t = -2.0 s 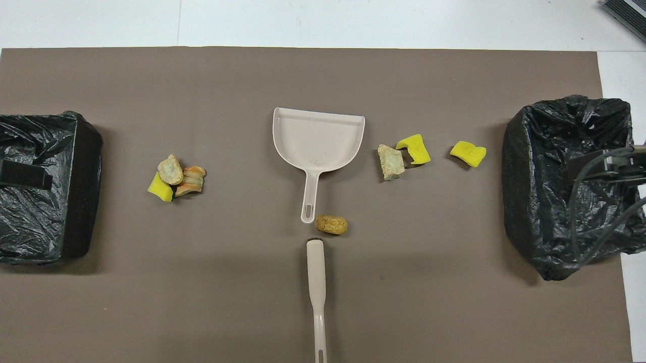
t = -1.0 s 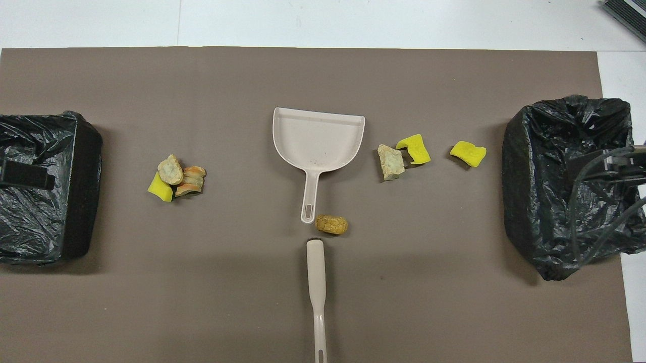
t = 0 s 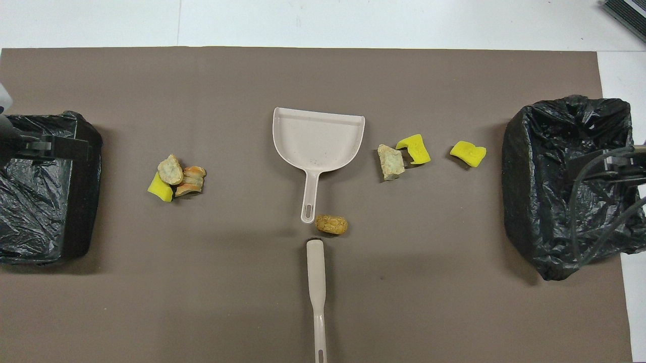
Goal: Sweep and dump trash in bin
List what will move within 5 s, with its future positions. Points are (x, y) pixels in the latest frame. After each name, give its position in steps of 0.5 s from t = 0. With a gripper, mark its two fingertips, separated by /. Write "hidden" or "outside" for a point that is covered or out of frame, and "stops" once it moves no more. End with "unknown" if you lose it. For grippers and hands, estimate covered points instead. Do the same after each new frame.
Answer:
robot's left gripper: (86, 153)/(29, 150) (91, 157)/(35, 153) (102, 163)/(47, 159) (152, 190)/(101, 183) (209, 240)/(159, 232) (265, 286)/(218, 278) (317, 314)/(274, 310) (336, 328)/(297, 324) (343, 339)/(305, 334) (341, 338)/(307, 333) (325, 336)/(314, 334)
robot's right gripper: (629, 179)/(570, 177) (629, 179)/(570, 177) (629, 179)/(570, 177) (630, 179)/(570, 177) (630, 179)/(570, 177) (630, 179)/(570, 177) (625, 178)/(566, 179) (544, 177)/(490, 185) (440, 178)/(395, 188) (420, 175)/(376, 183) (413, 174)/(369, 181)

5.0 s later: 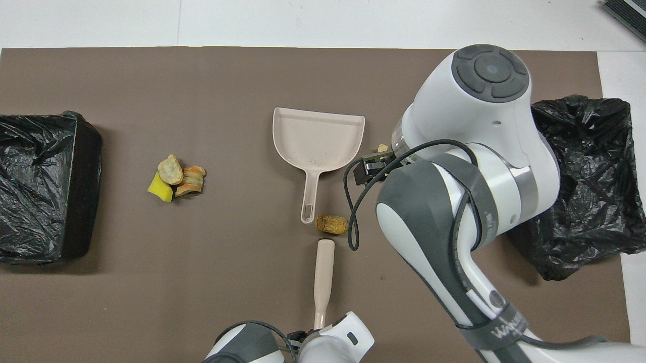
beige dustpan: (317, 153) (317, 153) (317, 153) (317, 153) (317, 153) (311, 151) (310, 141) (310, 159) (308, 187) (302, 197) (301, 191)
beige hand brush: (322, 302) (286, 301) (200, 262) (137, 204) (125, 181) (135, 193) (166, 206) (179, 207) (153, 191) (159, 203) (193, 208)
yellow sponge piece: (160, 188) (160, 188) (160, 188) (160, 188) (160, 188) (162, 188) (190, 197) (203, 202) (177, 201) (186, 208) (213, 213)
pale bread piece: (171, 169) (171, 169) (171, 169) (171, 169) (171, 169) (171, 169) (191, 175) (209, 180) (208, 182) (207, 186) (214, 187)
bread piece with striped crust: (191, 180) (191, 180) (191, 180) (191, 180) (191, 180) (192, 180) (213, 183) (230, 188) (230, 188) (230, 188) (237, 189)
robot's left gripper: (325, 336)/(314, 334) (289, 335)/(277, 334) (203, 299)/(190, 298) (132, 233)/(120, 234) (126, 209)/(114, 210) (139, 224)/(128, 225) (168, 235)/(157, 235) (189, 239)/(178, 240) (155, 221)/(144, 223) (166, 230)/(156, 232) (200, 235)/(190, 237)
robot's right gripper: (413, 174)/(369, 181) (409, 170)/(365, 178) (364, 174)/(321, 179) (325, 186)/(287, 188) (327, 191)/(294, 192) (321, 189)/(309, 191) (328, 181)/(315, 186) (358, 176)/(351, 188) (359, 183)/(358, 197) (345, 186)/(345, 199) (344, 181)/(344, 194)

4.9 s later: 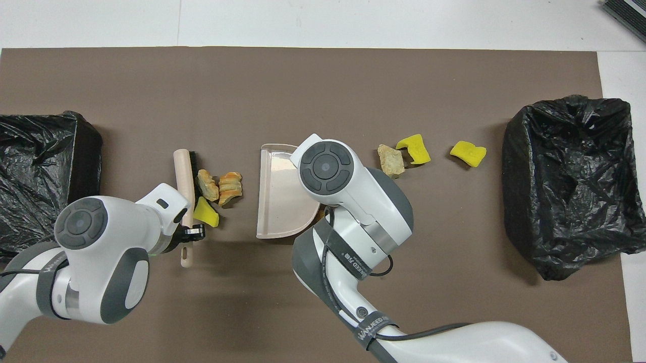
beige dustpan: (301, 192) (300, 189) (301, 185) (303, 180) (304, 178) (314, 151) (358, 141) (407, 146) (469, 152) (555, 170) (612, 180)
beige hand brush: (186, 207) (232, 216) (258, 212) (227, 186) (224, 207) (233, 226) (278, 266) (295, 285) (299, 284) stops
yellow sponge piece: (206, 212) (248, 220) (270, 220) (267, 210) (267, 206) (274, 182) (323, 175) (374, 180) (441, 188) (526, 205) (577, 215)
pale bread piece: (207, 186) (251, 196) (280, 199) (282, 193) (283, 190) (292, 164) (339, 155) (389, 159) (453, 165) (538, 181) (605, 191)
bread piece with striped crust: (230, 188) (271, 197) (299, 202) (302, 198) (302, 196) (312, 174) (360, 166) (410, 170) (474, 177) (561, 193) (599, 197)
robot's left gripper: (195, 235)/(185, 237) (237, 243)/(227, 244) (272, 242)/(262, 243) (242, 212)/(233, 217) (240, 234)/(230, 239) (243, 254)/(232, 258) (286, 296)/(275, 298) (304, 320)/(292, 321) (310, 313)/(299, 315) (314, 311)/(295, 315) (307, 285)/(270, 294)
robot's right gripper: (344, 182)/(344, 195) (342, 178)/(342, 192) (344, 175)/(344, 188) (348, 172)/(348, 185) (349, 169)/(348, 183) (365, 150)/(364, 164) (414, 136)/(413, 150) (467, 139)/(469, 153) (529, 142)/(531, 156) (624, 154)/(628, 169) outside

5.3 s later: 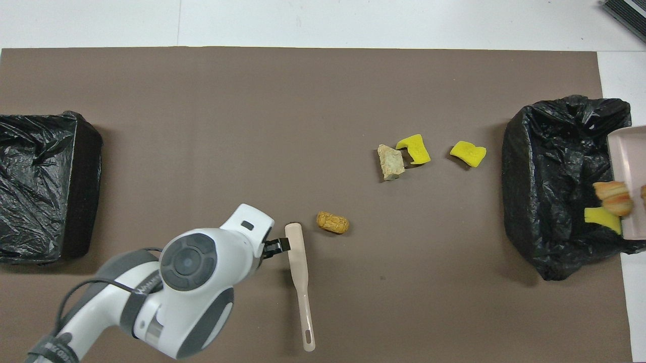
beige dustpan: (642, 184) (639, 193) (626, 184) (555, 162) (466, 140) (413, 131) (364, 135) (330, 139) (320, 140) stops
pale bread piece: (643, 196) (562, 227) (554, 223) (554, 223) hidden (554, 223) stops
bread piece with striped crust: (614, 198) (591, 210) (577, 213) (577, 213) hidden (577, 213) stops
robot's left gripper: (277, 246)/(240, 257) (189, 213)/(149, 221) (126, 197)/(81, 203) (87, 181)/(32, 185) (61, 172)/outside (64, 180)/(3, 182) stops
robot's right gripper: outside outside outside (640, 158)/(638, 175) (521, 164)/(512, 176) (450, 168)/(436, 174) (377, 176)/(363, 179) (336, 173)/(323, 173) (337, 166)/(305, 169) (332, 192)/(292, 198) (323, 266)/(282, 275)

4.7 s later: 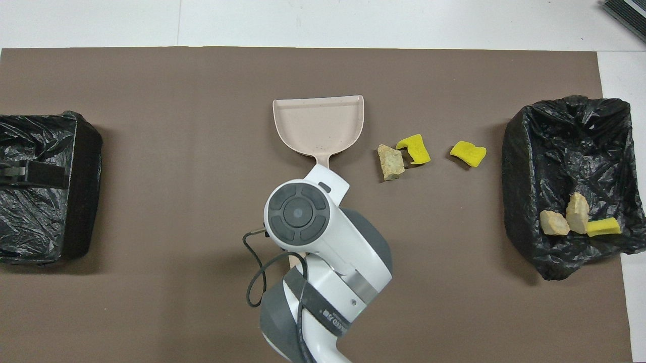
beige hand brush: (301, 285) (301, 285) (301, 285) (301, 285) (303, 287) (349, 287) (424, 243) (493, 197) (510, 184) (485, 184) (442, 189)
bread wedge with striped crust: (391, 161) (391, 161) (391, 161) (391, 161) (391, 161) (391, 161) (391, 161) (391, 161) (391, 161) (391, 161) (372, 166)
curved yellow sponge piece: (414, 148) (414, 148) (414, 148) (414, 148) (414, 148) (414, 148) (414, 148) (414, 148) (414, 148) (414, 148) (392, 158)
yellow sponge piece: (468, 153) (468, 153) (468, 153) (468, 153) (468, 153) (468, 153) (468, 153) (468, 153) (466, 153) (454, 154) (416, 166)
robot's left gripper: (61, 182)/outside (64, 184)/(3, 186) (68, 187)/(7, 188) (68, 187)/(7, 188) (68, 186)/(7, 188) (79, 178)/(19, 180) (183, 165)/(131, 167) (279, 164)/(235, 170) (333, 175)/(295, 182) (343, 168)/(306, 174) (336, 171)/(311, 175)
robot's right gripper: (326, 220)/(285, 227) (322, 285)/(284, 294) (322, 310)/(294, 314) (311, 316)/(300, 318) (314, 318)/(303, 319) (355, 327)/(343, 328) (436, 281)/(422, 282) (510, 224)/(497, 225) (524, 210)/(512, 210) (499, 209)/(488, 210) (452, 217)/(442, 218)

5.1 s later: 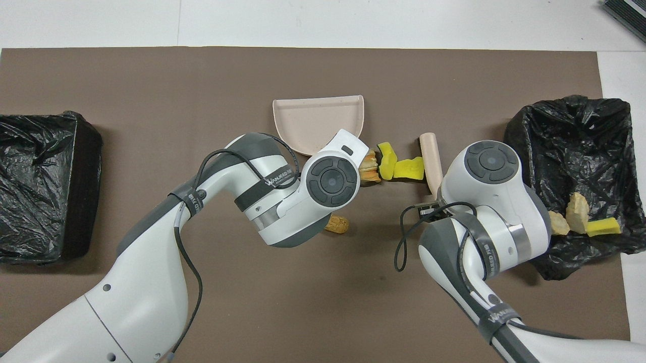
beige dustpan: (320, 140) (305, 125) (276, 119) (248, 167) (240, 208) (256, 211) (267, 214) (270, 215) (270, 215) (271, 219) (270, 223)
beige hand brush: (435, 191) (440, 182) (443, 178) (418, 186) (450, 177) (435, 182) (399, 194) (352, 213) (325, 213) (354, 212) (354, 227)
bread wedge with striped crust: (368, 166) (360, 167) (360, 167) (360, 167) (360, 167) (360, 167) (338, 172) (306, 173) (281, 185) (276, 197) (276, 202)
curved yellow sponge piece: (388, 160) (383, 164) (383, 164) (383, 164) (383, 164) (383, 164) (359, 172) (314, 185) (279, 204) (268, 217) (267, 221)
yellow sponge piece: (409, 168) (413, 163) (410, 148) (395, 157) (415, 172) (409, 175) (381, 185) (329, 204) (300, 221) (291, 234) (289, 241)
golden-brown nugget: (332, 222) (332, 222) (332, 222) (332, 222) (332, 222) (332, 222) (332, 222) (327, 231) (319, 235) (322, 237) (322, 240)
robot's left gripper: (333, 171)/(313, 175) (310, 160)/(297, 159) (262, 159)/(249, 152) (203, 193)/(196, 180) (188, 227)/(184, 214) (208, 232)/(203, 219) (222, 238)/(218, 226) stops
robot's right gripper: (449, 217)/(439, 219) (456, 210)/(445, 212) (462, 207)/(450, 209) (437, 216)/(426, 219) (470, 204)/(459, 207) (465, 208)/(455, 211) (419, 218)/(410, 221) (370, 241)/(361, 245) (333, 244)/(323, 249) (373, 239)/(363, 242) (382, 256)/(372, 258)

